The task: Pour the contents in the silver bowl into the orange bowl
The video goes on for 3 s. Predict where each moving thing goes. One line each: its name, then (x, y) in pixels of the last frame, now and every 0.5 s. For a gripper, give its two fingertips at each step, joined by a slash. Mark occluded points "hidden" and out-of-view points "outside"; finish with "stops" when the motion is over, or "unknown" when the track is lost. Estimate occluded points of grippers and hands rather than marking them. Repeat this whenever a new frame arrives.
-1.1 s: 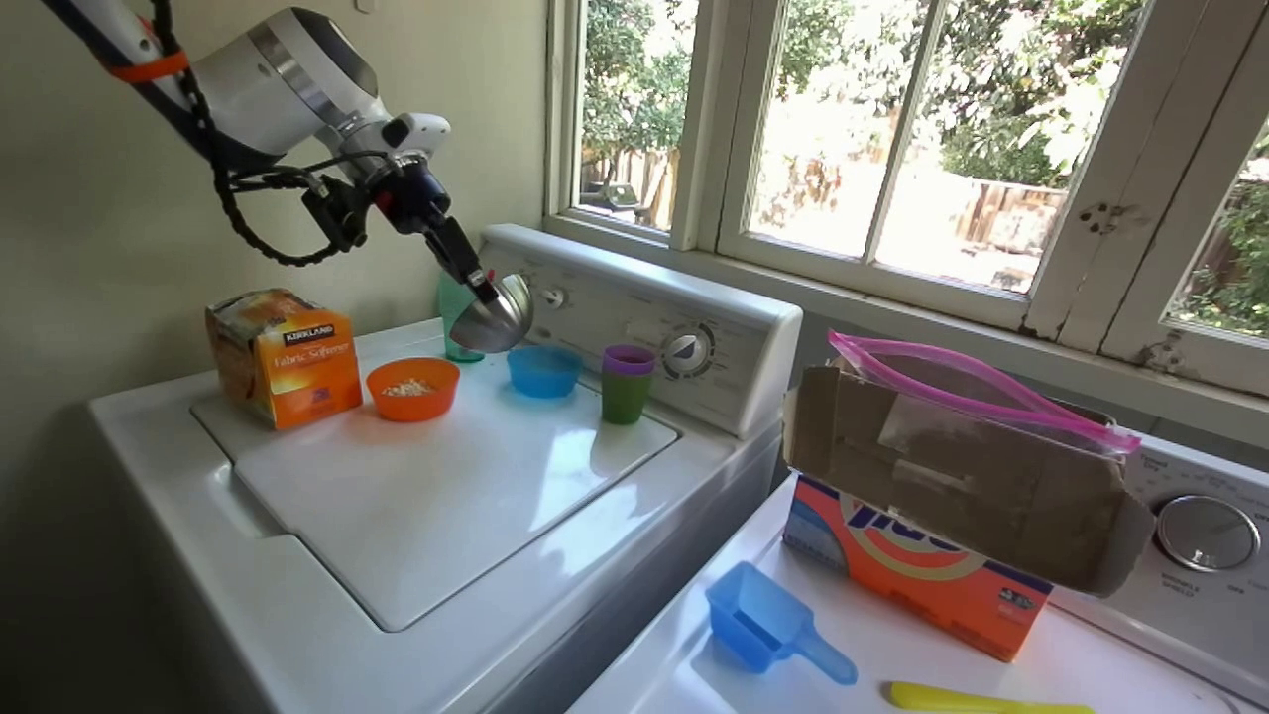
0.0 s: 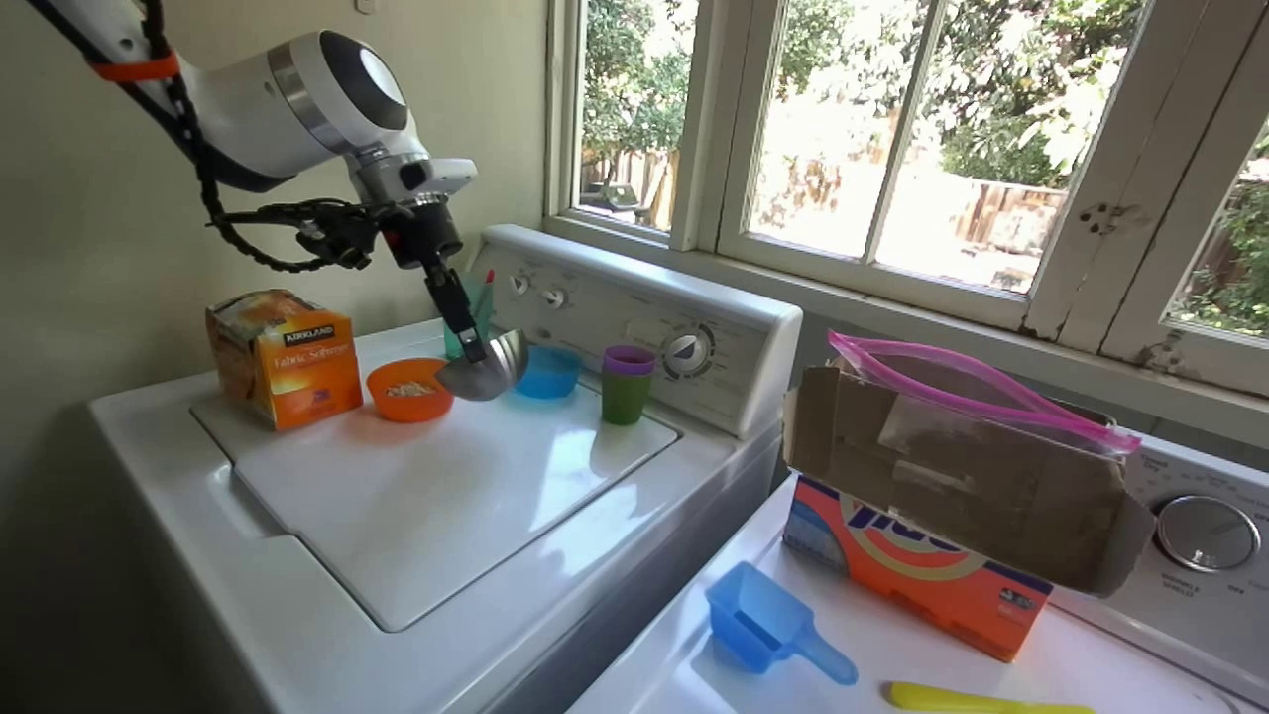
silver bowl: (484, 367) (498, 380) (512, 393) (500, 403) (492, 412) (486, 422) (480, 430)
gripper: (481, 360)/(481, 360) (485, 397)/(486, 397) (502, 414)/(503, 413) (478, 432)/(478, 430) (473, 443)/(474, 441) (447, 453)/(459, 441) (419, 448)/(454, 416)

